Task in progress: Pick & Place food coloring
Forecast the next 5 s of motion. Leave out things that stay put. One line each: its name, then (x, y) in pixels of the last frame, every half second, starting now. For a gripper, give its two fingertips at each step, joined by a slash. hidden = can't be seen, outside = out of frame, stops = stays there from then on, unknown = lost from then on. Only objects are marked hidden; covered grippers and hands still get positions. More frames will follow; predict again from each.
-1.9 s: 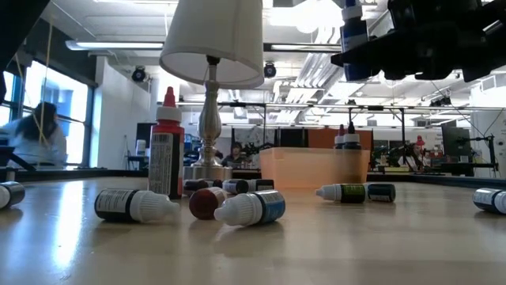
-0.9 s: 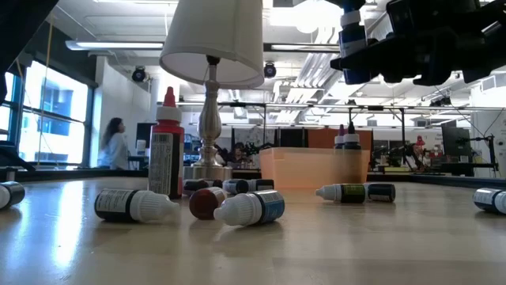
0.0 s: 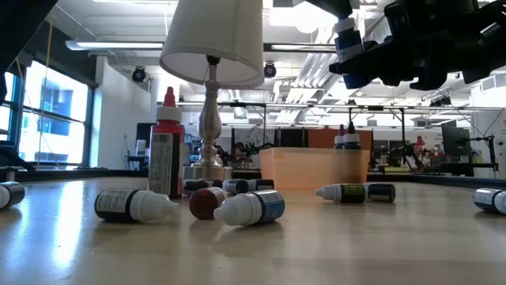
large blue bottle: (351, 49) (350, 51) (350, 55) (329, 66) (312, 87) (312, 120) (315, 144) (319, 149) (319, 153) (318, 156) (318, 158)
orange plastic bin: (315, 168) (315, 168) (315, 168) (315, 168) (315, 168) (315, 168) (315, 168) (315, 168) (309, 168) (301, 168) (300, 168)
large black bottle: (351, 156) (351, 156) (351, 156) (351, 156) (351, 156) (351, 156) (351, 156) (351, 156) (346, 156) (339, 156) (338, 156)
large purple bottle: (342, 157) (342, 157) (342, 157) (342, 157) (342, 157) (342, 157) (342, 157) (342, 157) (336, 157) (329, 157) (328, 157)
robot's left gripper: (343, 23)/(346, 21) (338, 27)/(341, 26) (336, 29)/(337, 29) (322, 37)/(323, 37) (295, 65)/(297, 64) (307, 108)/(309, 108) (310, 120)/(311, 120) (315, 124)/(316, 123) (317, 132)/(319, 132) (316, 133)/(321, 131) (315, 128)/(319, 127)
robot's right gripper: (337, 65)/(330, 64) (337, 66)/(330, 65) (334, 66)/(328, 64) (332, 63)/(327, 61) (341, 45)/(342, 43) (365, 64)/(371, 57) (363, 82)/(367, 76) (356, 134)/(361, 129) (340, 152)/(343, 148) stops

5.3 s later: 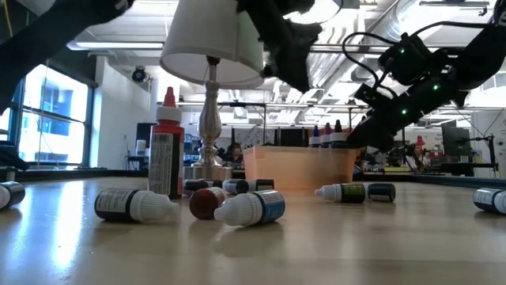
large red bottle: (167, 146) (167, 146) (167, 146) (167, 146) (167, 146) (167, 146) (167, 146) (167, 146) (167, 146) (229, 65) (294, 104)
robot's left gripper: (306, 91)/(310, 88) (245, 38)/(247, 35) (188, 17)/(189, 15) (155, 42)/(151, 37) (153, 35)/(149, 29) (152, 33)/(147, 27) (152, 34)/(147, 28) (152, 33)/(147, 27) (152, 33)/(148, 27) (152, 33)/(148, 27) (154, 26)/(150, 19)
robot's right gripper: (339, 150)/(342, 145) (352, 98)/(353, 95) outside/(372, 4) (352, 7)/(340, 17) (243, 46)/(240, 57) (173, 71)/(178, 82) (165, 99)/(171, 109) (163, 91)/(168, 100) (167, 94)/(168, 95) (226, 27)/(227, 29) (296, 73)/(297, 74)

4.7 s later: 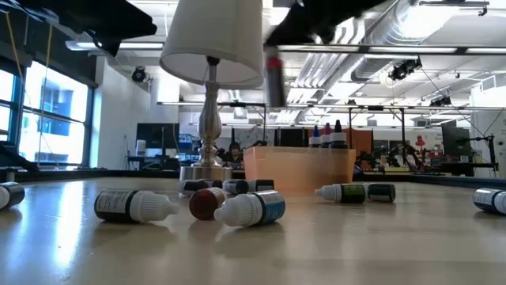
large red bottle: (274, 71) (308, 127) (320, 143) (323, 154) stops
robot's left gripper: (154, 26)/(150, 18) (155, 26)/(151, 19) (155, 26)/(151, 19) (155, 26)/(151, 19) (154, 29)/(149, 21) (164, 31)/(161, 23) (174, 37)/(172, 29) (187, 34)/(184, 22) (198, 61)/(196, 48) (200, 71)/(195, 61) (197, 76)/(192, 67)
robot's right gripper: (268, 42)/(270, 42) (308, 89)/(309, 90) (317, 114)/(318, 114) (318, 117)/(321, 117) (311, 54)/(312, 56) (336, 17)/(332, 22) (332, 32)/(330, 35) (327, 61)/(323, 64) (319, 52)/(315, 55) (327, 93)/(321, 100) (364, 171)/(357, 171)

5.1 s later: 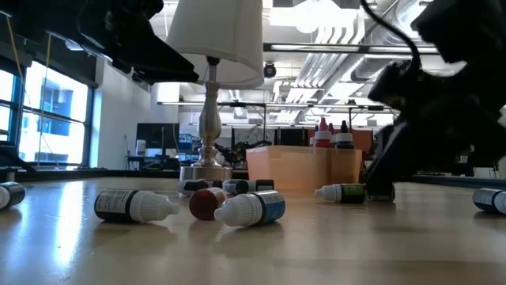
small dark teal bottle: (378, 192) (374, 192) (291, 115) hidden hidden hidden hidden hidden hidden hidden hidden
small green bottle: (342, 193) (340, 193) (340, 193) (340, 193) (340, 193) (340, 193) (340, 193) (341, 193) (342, 193) (344, 192) (354, 192)
robot's left gripper: (197, 76)/(192, 67) (197, 77)/(191, 68) (196, 78)/(191, 69) (196, 80)/(190, 71) (195, 80)/(190, 72) (192, 85)/(186, 77) stops
robot's right gripper: (365, 188)/(358, 186) (356, 199)/(353, 196) (276, 110)/(279, 111) (259, 148)/(263, 146) (251, 147)/(256, 142) (255, 90)/(253, 92) (346, 177)/(332, 175) (338, 193)/(333, 193) (291, 143)/(290, 144) (325, 162)/(320, 164) (338, 199)/(337, 196)

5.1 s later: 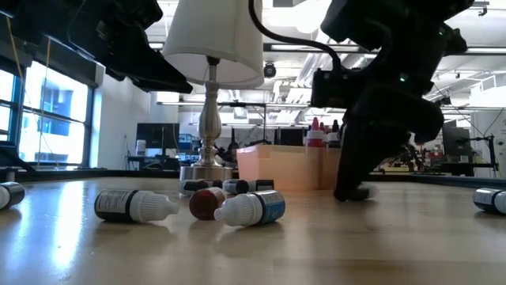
small green bottle: (357, 192) (367, 192) (364, 192) (362, 192) hidden hidden hidden hidden hidden hidden hidden
small black bottle: (191, 188) (191, 188) (191, 188) (191, 188) (191, 188) (191, 188) (191, 188) (191, 188) (191, 188) (186, 188) (202, 173)
robot's left gripper: (191, 87)/(185, 79) (191, 87)/(185, 80) (191, 88)/(185, 80) (191, 87)/(185, 80) (191, 87)/(185, 79) (191, 87)/(185, 79) (188, 97)/(179, 89) (183, 157)/(171, 157) (201, 174)/(190, 178) (198, 192)/(189, 194) (195, 194)/(190, 195)
robot's right gripper: (342, 201)/(339, 198) (340, 167)/(332, 166) (353, 150)/(347, 152) (364, 207)/(359, 201) (319, 189)/(318, 188) (260, 124)/(262, 122) (267, 142)/(270, 139) (264, 92)/(263, 93) (322, 43)/(319, 49) (345, 23)/(339, 32) (345, 9)/(338, 20)

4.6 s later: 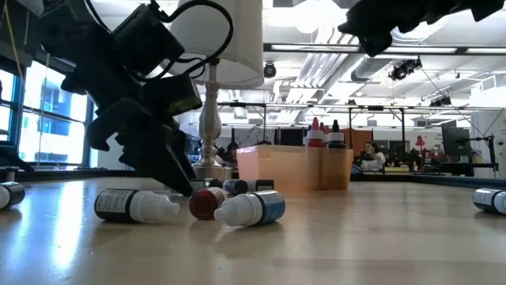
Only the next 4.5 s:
small black bottle: (185, 188) (206, 169) (218, 158) hidden hidden hidden hidden hidden hidden hidden
robot's left gripper: (197, 193)/(188, 194) (195, 193)/(191, 194) (265, 118)/(266, 118) (267, 146)/(269, 147) (270, 152)/(273, 153) (267, 131)/(270, 131) (213, 74)/(210, 65) (198, 110)/(188, 102) (191, 162)/(186, 160) (201, 157)/(197, 155)
robot's right gripper: (346, 16)/(339, 26) (345, 9)/(338, 20) (342, 9)/(336, 20) (341, 13)/(335, 23) (341, 13)/(335, 23) (343, 20)/(337, 29) (344, 23)/(339, 33) (344, 24)/(339, 33) (346, 28)/(340, 37) (346, 28)/(340, 38)

